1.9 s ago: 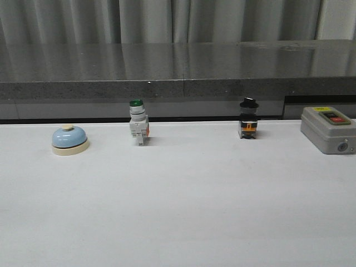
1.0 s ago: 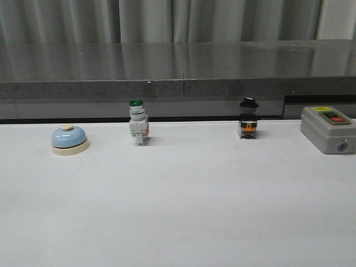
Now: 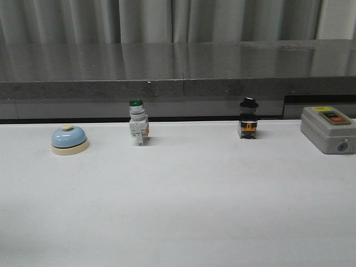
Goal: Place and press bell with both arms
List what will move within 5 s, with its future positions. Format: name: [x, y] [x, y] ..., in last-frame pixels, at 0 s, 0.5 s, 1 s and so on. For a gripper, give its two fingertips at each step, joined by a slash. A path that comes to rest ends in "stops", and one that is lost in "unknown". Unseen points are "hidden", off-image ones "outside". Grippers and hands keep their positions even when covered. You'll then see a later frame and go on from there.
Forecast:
blue bell with cream base: [70, 140] [70, 140] [70, 140] [69, 138] [69, 135] [68, 133] [118, 99] [173, 107] [175, 161] [173, 166] [173, 166]
robot's left gripper: outside outside [45, 88]/[82, 88] [51, 127]/[84, 132] [55, 136]/[83, 139] [59, 131]/[80, 133] [85, 60]/[108, 62] [163, 101]/[188, 107] [167, 153]/[190, 164] [165, 153]/[194, 166] [153, 104]/[168, 107]

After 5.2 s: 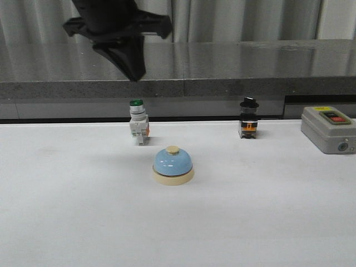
robot's left gripper: [134, 74]/[136, 74] [34, 41]/[34, 41] outside outside outside outside outside stops

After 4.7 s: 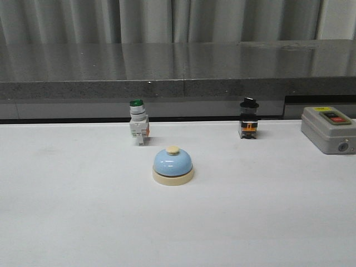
robot's right gripper: outside outside [264, 56]/[264, 56] [176, 110]/[176, 110] [173, 153]/[173, 153] [184, 131]/[184, 131] [284, 97]/[284, 97] outside outside outside outside

